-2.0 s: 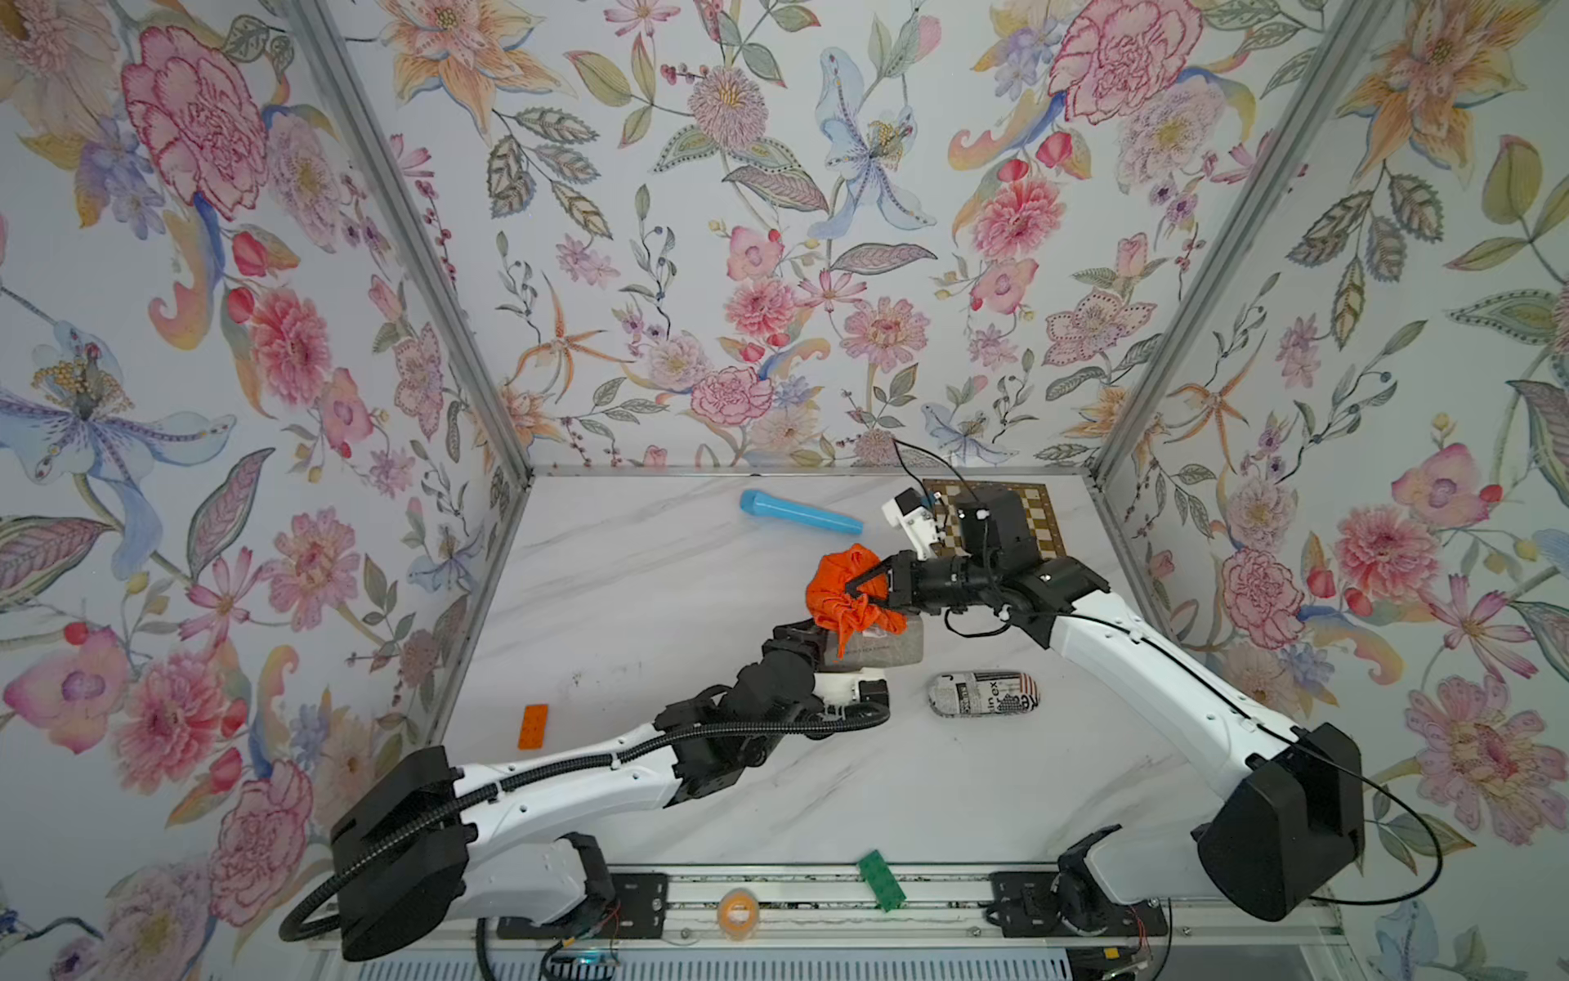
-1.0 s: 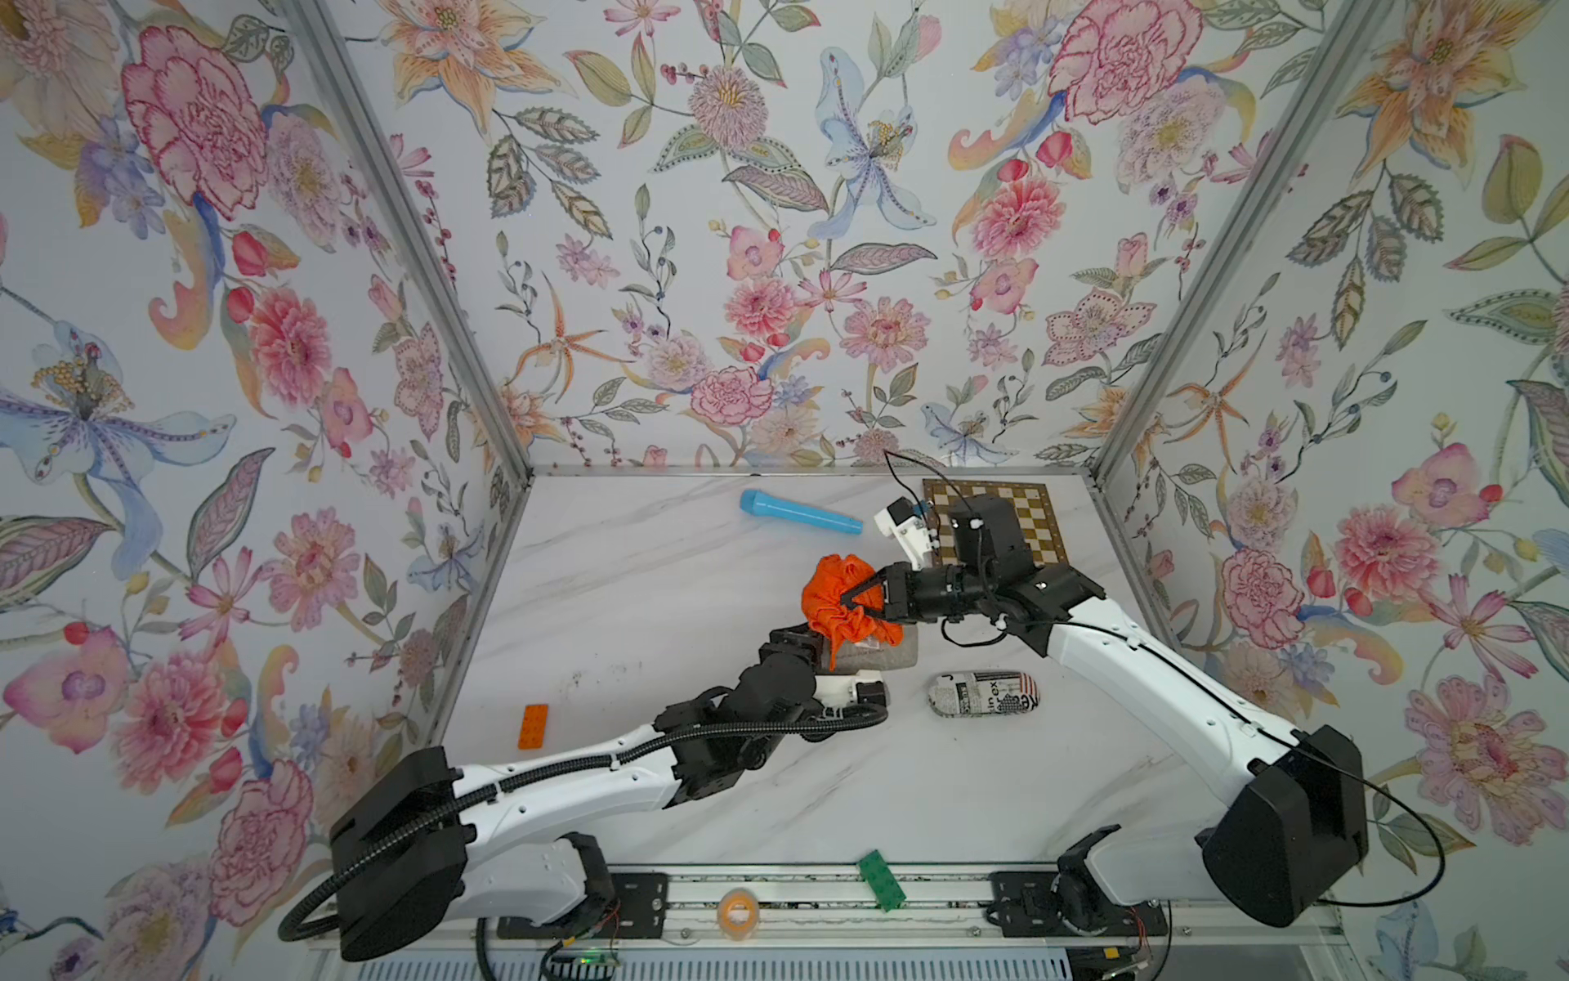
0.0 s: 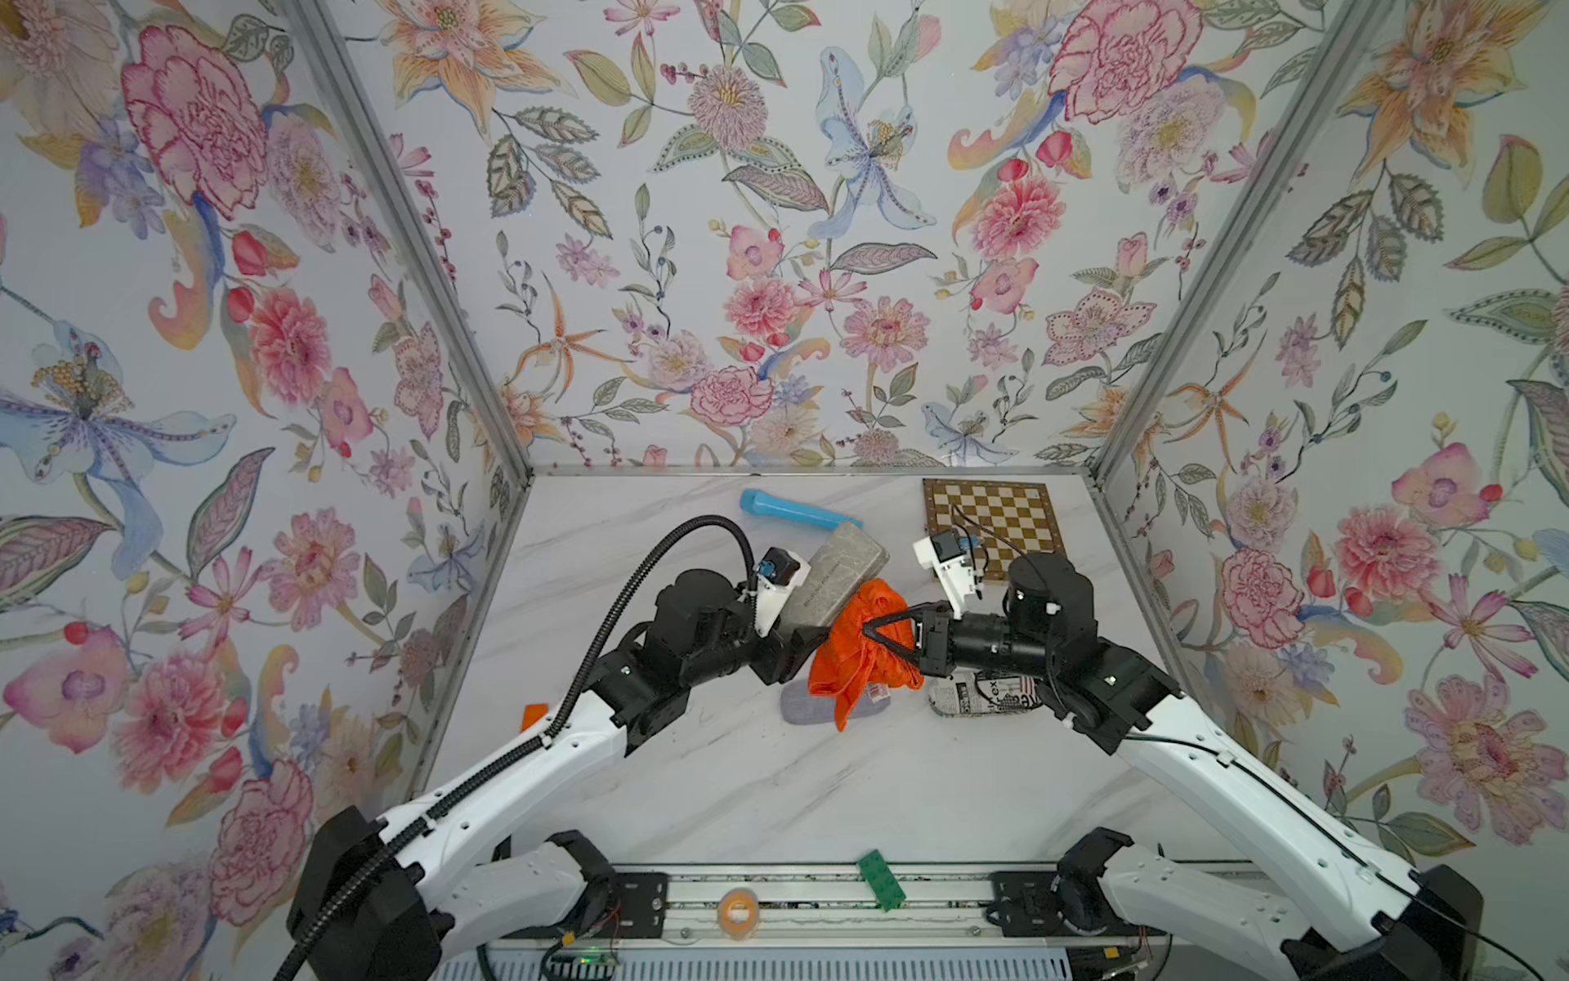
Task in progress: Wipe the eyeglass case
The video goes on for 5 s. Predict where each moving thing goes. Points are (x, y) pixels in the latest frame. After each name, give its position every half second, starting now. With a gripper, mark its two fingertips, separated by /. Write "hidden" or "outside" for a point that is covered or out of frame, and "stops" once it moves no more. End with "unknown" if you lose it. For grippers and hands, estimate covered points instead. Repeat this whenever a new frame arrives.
grey eyeglass case: (831, 579) (821, 586) (821, 603) (821, 613) (819, 625) (843, 629) (842, 632) (828, 629) (843, 637) (862, 638) (822, 566)
orange cloth: (865, 647) (860, 623) (875, 594) (870, 618) (852, 625) (916, 569) (894, 582) (871, 573) (864, 568) (863, 572) (874, 601)
robot's left gripper: (795, 598)/(828, 631) (794, 609)/(827, 639) (798, 631)/(829, 659) (806, 643)/(833, 666) (806, 649)/(832, 669) (805, 647)/(829, 676) (807, 657)/(831, 691) (784, 634)/(813, 666) (783, 637)/(812, 668) (836, 658)/(859, 697) (794, 599)/(820, 620)
robot's right gripper: (864, 625)/(865, 625) (842, 602)/(843, 601) (861, 566)/(862, 565) (856, 590)/(858, 589) (821, 607)/(822, 606) (938, 541)/(940, 541) (876, 572)/(877, 572) (869, 562)/(870, 562) (857, 559)/(858, 559) (852, 557)/(853, 557) (889, 580)/(890, 580)

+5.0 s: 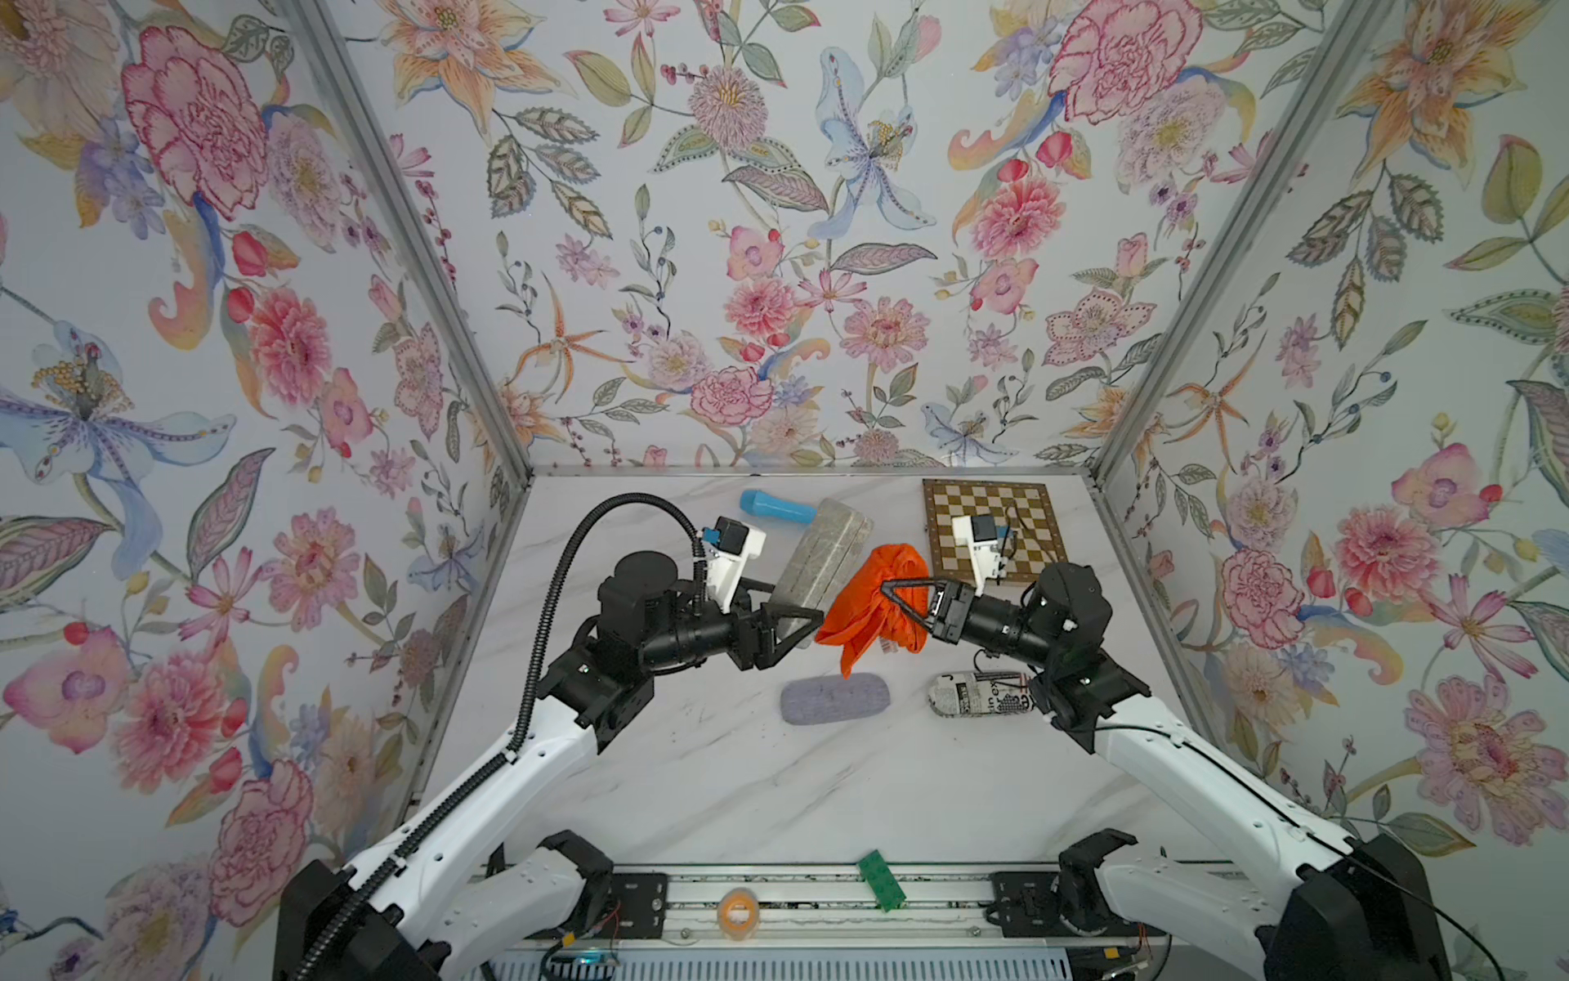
grey eyeglass case: (819, 562) (826, 541) (826, 546) (828, 569) (826, 567) (817, 590) (812, 577) (806, 566) (803, 590) (806, 607) (818, 620)
orange cloth: (875, 603) (818, 637) (820, 639) (874, 551) (862, 538) (850, 548) (848, 553) (850, 556) (916, 537) (945, 579) (977, 595)
robot's left gripper: (797, 596)/(822, 617) (818, 582)/(837, 592) (814, 581)/(834, 589) (818, 604)/(835, 611) (817, 604)/(831, 610) (807, 626)/(821, 625) (787, 599)/(803, 601) (803, 604)/(821, 611) (782, 634)/(810, 650) (764, 612)/(785, 650) (787, 612)/(794, 650)
robot's right gripper: (880, 588)/(881, 588) (842, 584)/(843, 583) (825, 613)/(826, 612) (849, 555)/(850, 554) (858, 513)/(859, 512) (823, 586)/(823, 584) (839, 595)/(840, 595) (833, 532)/(834, 532) (909, 509)/(910, 508) (939, 557)/(941, 557) (969, 568)/(971, 568)

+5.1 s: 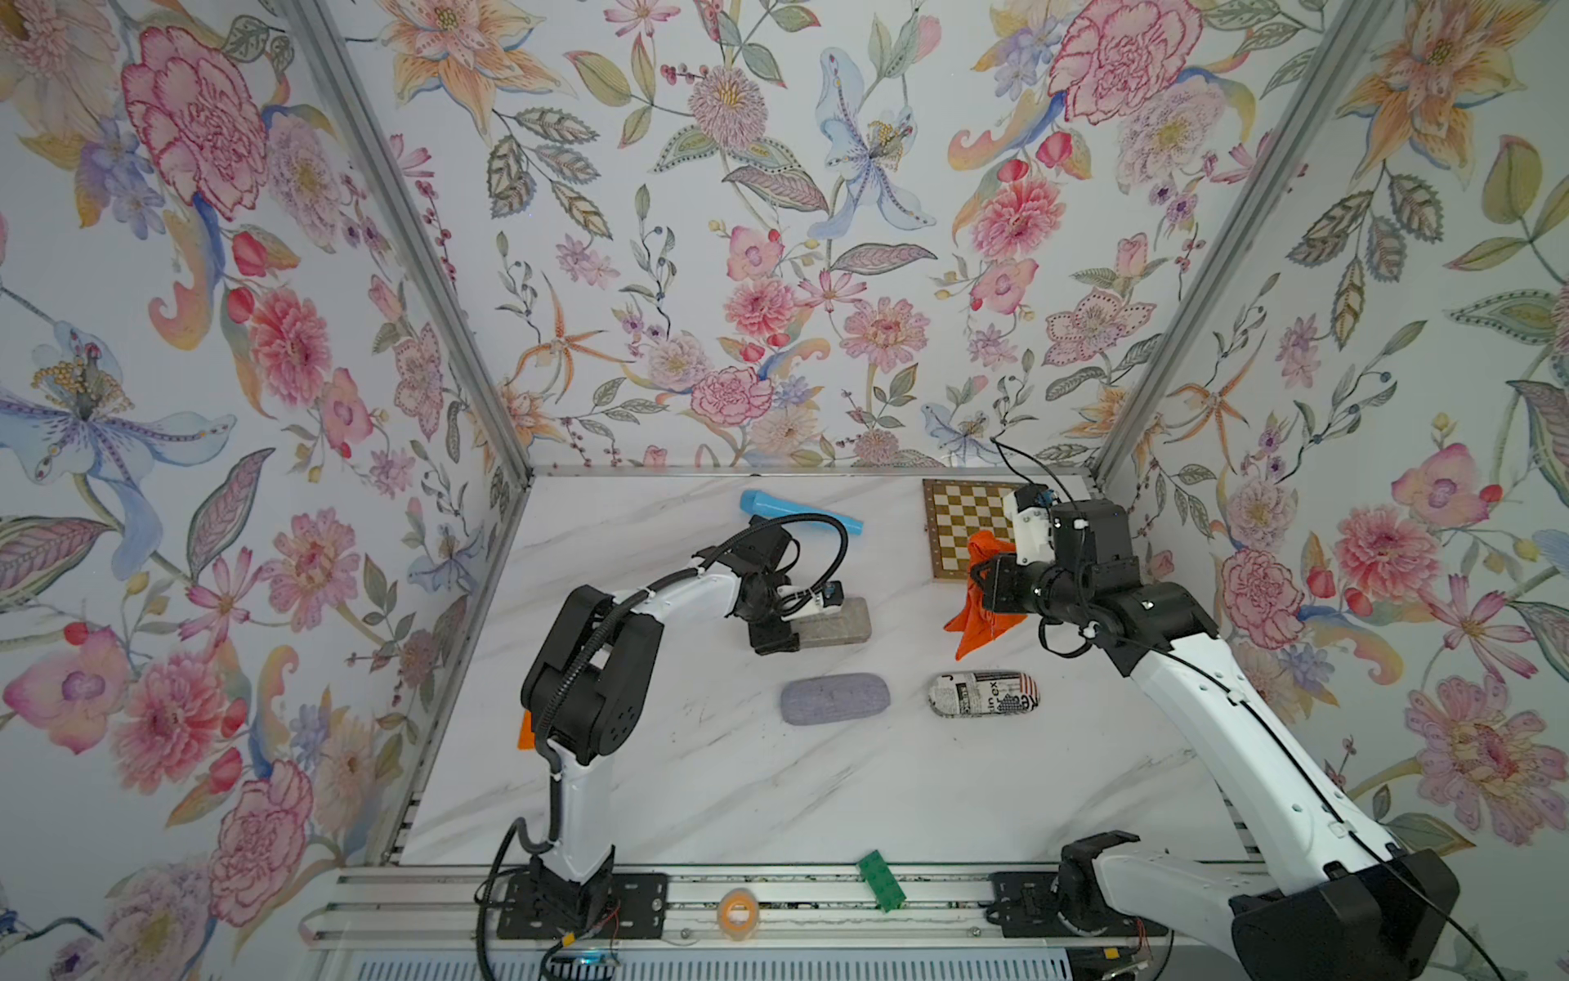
orange cloth: (985, 598) (1037, 608) (1085, 625) (1095, 640) (1079, 645) (1064, 643) (1052, 637) stops
robot's left gripper: (790, 610)/(795, 647) (790, 607)/(795, 643) (791, 599)/(799, 650) (782, 570)/(795, 624) (767, 547)/(799, 602) (749, 536)/(794, 583) (739, 537)/(788, 579) (734, 520)/(786, 560) (730, 527)/(783, 566) (749, 536)/(801, 569) (846, 561)/(888, 589)
robot's right gripper: (973, 568)/(975, 568) (1022, 569)/(1025, 569) (1069, 583)/(1072, 584) (1079, 596)/(1083, 596) (1050, 610)/(1053, 610) (1014, 605)/(1042, 608) (1019, 577)/(1057, 583) (1023, 560)/(1069, 568) (1021, 565)/(1064, 573) (1056, 573)/(1061, 575) (1078, 576)/(1078, 576)

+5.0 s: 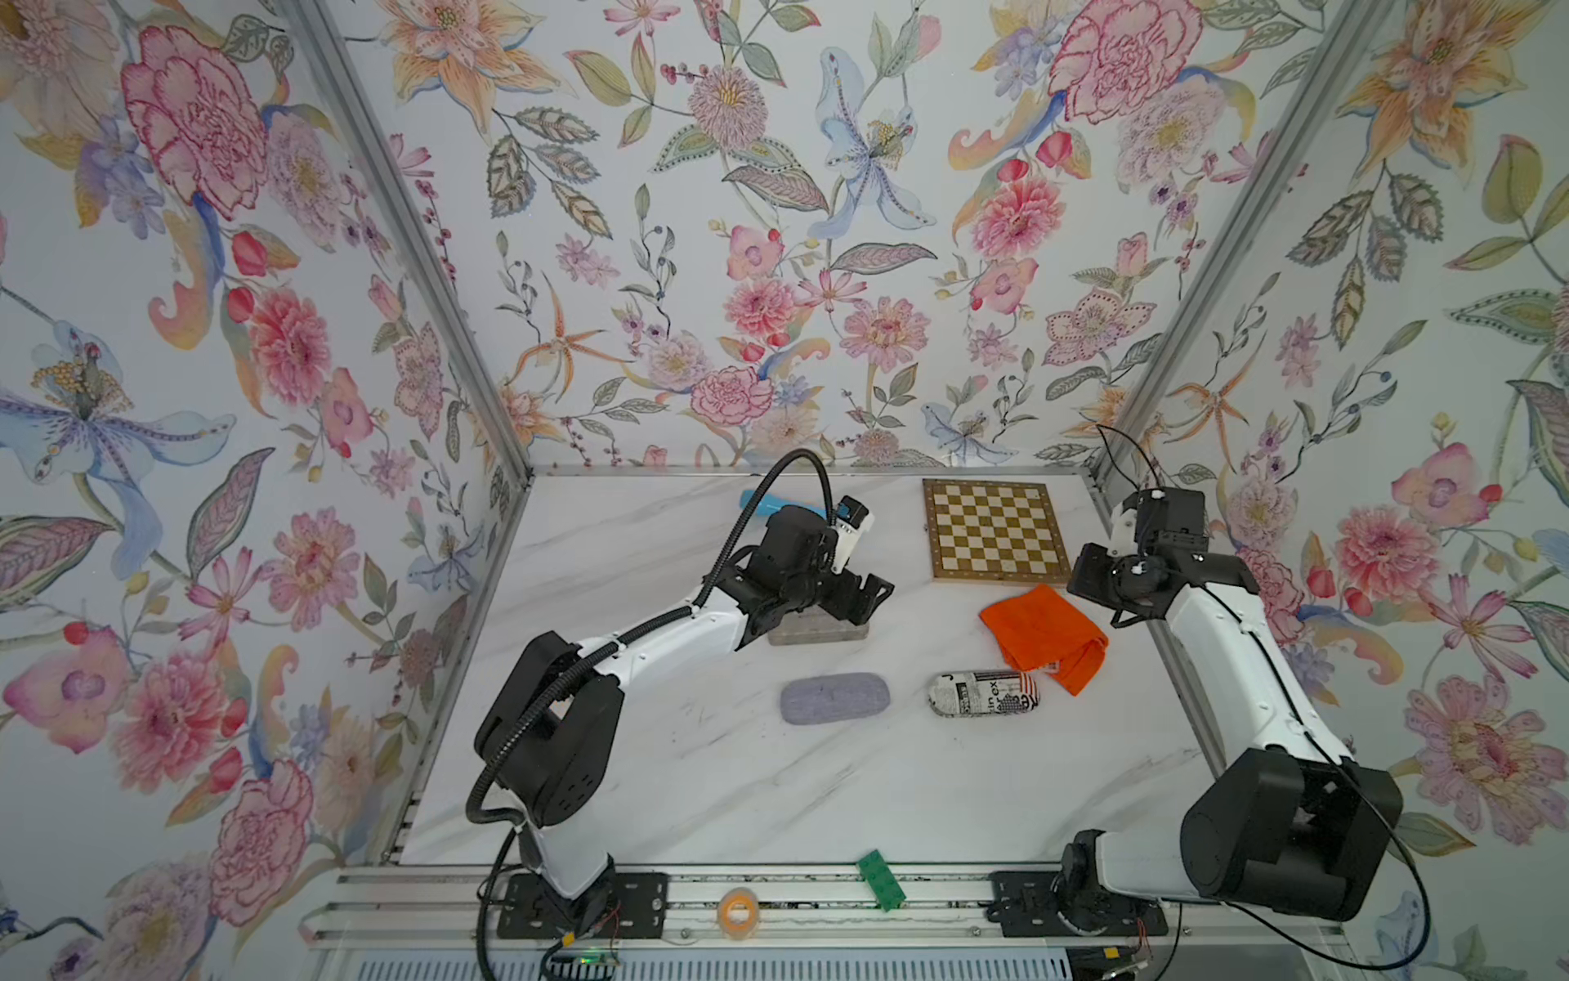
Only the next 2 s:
robot's left gripper: (846, 559)/(889, 586) (682, 511)/(746, 521) (557, 633)/(626, 623) (544, 629)/(608, 613) (551, 607)/(614, 594)
robot's right gripper: (1079, 574)/(1081, 575) (1043, 546)/(1104, 561) (1028, 596)/(1091, 603) (1033, 610)/(1092, 621) (1031, 588)/(1089, 598)

